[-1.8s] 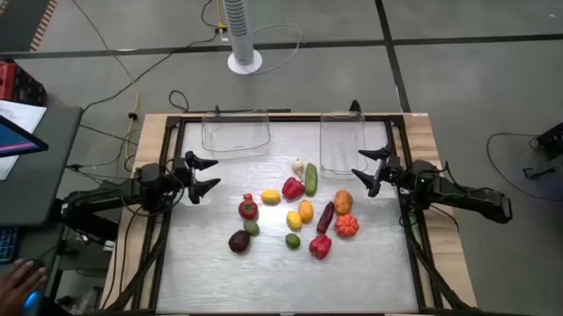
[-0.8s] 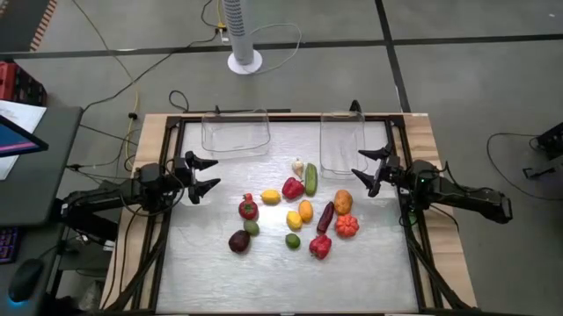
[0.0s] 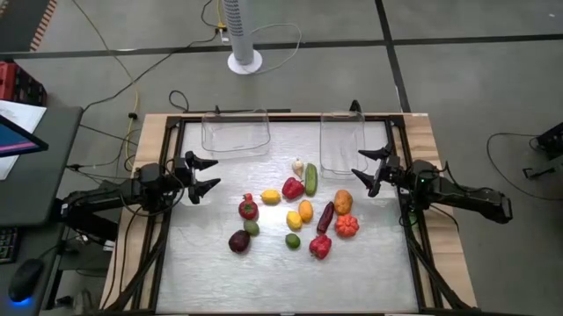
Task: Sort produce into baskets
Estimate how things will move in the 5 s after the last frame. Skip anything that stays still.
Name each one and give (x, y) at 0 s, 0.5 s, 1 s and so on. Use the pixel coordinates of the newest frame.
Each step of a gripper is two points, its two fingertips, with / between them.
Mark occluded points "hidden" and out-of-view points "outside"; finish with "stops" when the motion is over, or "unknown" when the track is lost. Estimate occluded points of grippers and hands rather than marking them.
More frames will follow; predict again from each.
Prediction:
red tomato: (248, 210) (248, 210) (248, 210) (248, 210) (248, 210) (248, 210) (248, 210) (248, 211) (243, 203) (245, 183) (239, 140)
small red strawberry: (248, 197) (248, 197) (248, 197) (248, 197) (248, 197) (248, 197) (248, 197) hidden (250, 178) stops
robot's left gripper: (218, 163)/(221, 180) (218, 163)/(221, 180) (214, 155)/(219, 169) (215, 158)/(214, 175) (227, 168)/(224, 189) (246, 194)/(245, 214) (254, 199)/(255, 220) (252, 196)/(254, 217) (243, 194)/(246, 211) (247, 170)/(252, 187) (236, 125)/(246, 138)
robot's right gripper: (351, 170)/(358, 152) (351, 170)/(358, 152) (351, 170)/(358, 152) (356, 164)/(360, 148) (360, 163)/(361, 148) (350, 176)/(352, 159) (332, 189)/(337, 166) (322, 192)/(328, 168) stops

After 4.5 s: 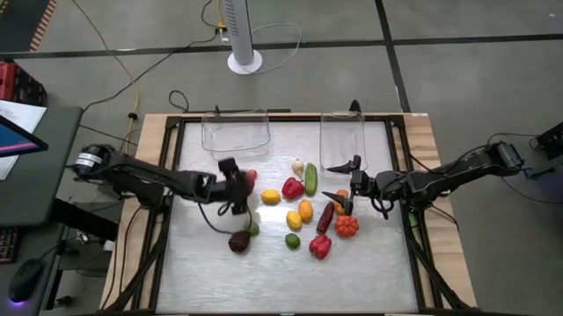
red tomato: (245, 183) (239, 140) (242, 132) (249, 132) (239, 136) (242, 137) (245, 133) (247, 139) stops
small red strawberry: (252, 175) (252, 175) hidden hidden hidden hidden hidden (235, 135) (233, 144) (231, 152) (231, 152)
robot's left gripper: (247, 170)/(252, 187) (236, 125)/(246, 138) (238, 123)/(249, 140) (258, 169)/(262, 188) (256, 170)/(259, 183) (253, 171)/(255, 180) (255, 168)/(257, 172) (231, 125)/(236, 130) (234, 124)/(244, 136) (266, 184)/(270, 196) (272, 187)/(276, 203)
robot's right gripper: (322, 192)/(327, 169) (322, 190)/(327, 167) (322, 189)/(327, 166) (322, 191)/(326, 167) (322, 192)/(326, 168) (322, 195)/(326, 172) (322, 195)/(326, 171) (322, 194)/(326, 171) (321, 187)/(324, 163) (321, 182)/(323, 158) (321, 182)/(322, 157)

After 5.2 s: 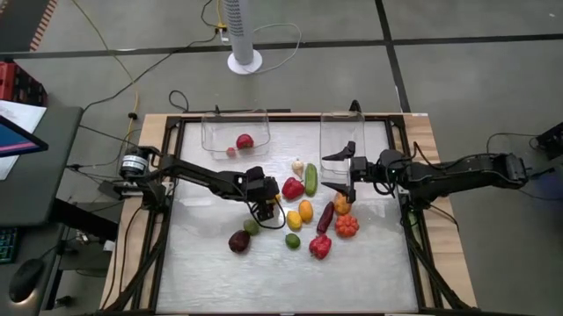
yellow lemon: (272, 197) (260, 170) (242, 144) (228, 132) (228, 133) (228, 133) (228, 133) (228, 133) (228, 133) (228, 133) hidden
dark purple fruit: (239, 241) (239, 241) (239, 241) (239, 241) hidden hidden hidden hidden hidden (247, 147) hidden
robot's left gripper: (270, 187)/(274, 203) (266, 189)/(267, 196) (234, 132)/(240, 139) (240, 145)/(249, 160) (251, 218)/(255, 235) (247, 225)/(255, 245) (236, 231)/(243, 248) (234, 227)/(238, 241) (243, 169)/(250, 183) (242, 131)/(250, 143) (236, 115)/(249, 128)
robot's right gripper: (321, 182)/(322, 158) (321, 183)/(322, 159) (319, 184)/(320, 160) (318, 184)/(319, 160) (318, 184)/(319, 160) (319, 183)/(319, 159) (319, 183)/(319, 159) (319, 183)/(319, 159) (319, 186)/(319, 161) (319, 193)/(318, 168) (311, 216)/(309, 191)

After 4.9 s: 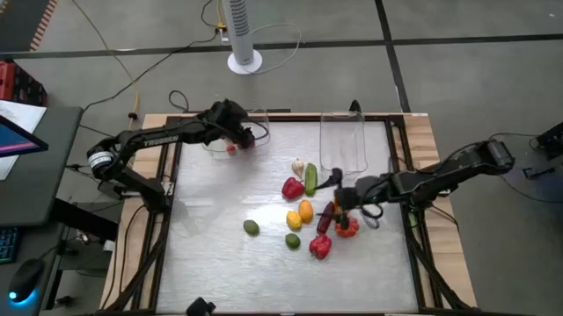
red tomato: (245, 141) (246, 137) (248, 133) (256, 128) stops
yellow lemon: (294, 220) (294, 220) (293, 219) (290, 215) (283, 190) (276, 164) (257, 134) (255, 139) (258, 147) stops
robot's left gripper: (237, 116)/(249, 129) (258, 117)/(268, 135) (258, 145)/(264, 164) (244, 141)/(249, 162) (247, 160)/(250, 182) (245, 153)/(250, 174) (235, 138)/(246, 157) (230, 131)/(242, 148) (220, 129)/(233, 146) stops
robot's right gripper: (315, 215)/(312, 189) (299, 228)/(297, 204) (292, 229)/(292, 206) (291, 223)/(291, 207) (293, 193)/(296, 177) (275, 171)/(278, 156) (252, 142)/(255, 129) (259, 142)/(262, 122) (288, 185)/(284, 164) (289, 193)/(283, 171) (294, 199)/(286, 178)

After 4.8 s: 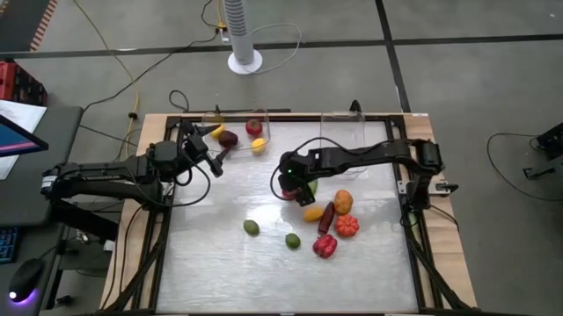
red bell pepper: (293, 189) (285, 190) (277, 190) (275, 190) (275, 191) (275, 191) hidden (335, 142) (340, 147) (346, 154) (347, 155)
robot's left gripper: (221, 126)/(233, 144) (220, 126)/(233, 144) (220, 127)/(233, 144) (220, 129)/(233, 146) (220, 129)/(233, 147) (222, 130)/(233, 148) (221, 130)/(233, 147) (221, 129)/(233, 146) (221, 126)/(233, 144) (218, 116)/(232, 135) (219, 114)/(232, 133)
robot's right gripper: (290, 196)/(283, 175) (299, 195)/(291, 176) (291, 191)/(285, 176) (284, 187)/(279, 171) (276, 198)/(270, 177) (277, 198)/(272, 182) (294, 171)/(292, 152) (332, 152)/(339, 135) (333, 163)/(343, 144) (335, 198)/(348, 184) (337, 206)/(352, 194)

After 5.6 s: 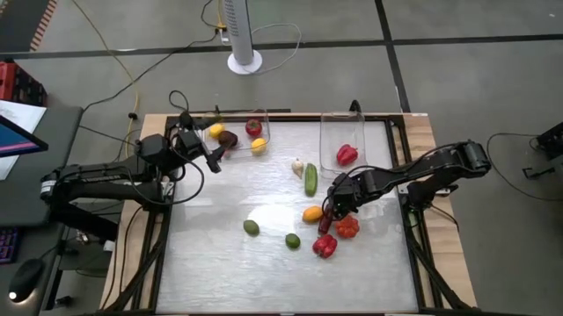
small orange pumpkin: (347, 226) (347, 226) (347, 226) (347, 226) (347, 226) (347, 226) (349, 226) hidden hidden hidden (350, 161)
robot's right gripper: (341, 205)/(355, 194) (339, 203)/(350, 191) (334, 172)/(345, 159) (338, 168)/(352, 150) (333, 227)/(341, 205) (339, 227)/(349, 207) (341, 232)/(351, 213) (340, 219)/(348, 201) (337, 165)/(351, 149) (327, 172)/(337, 152) (310, 224)/(312, 203)

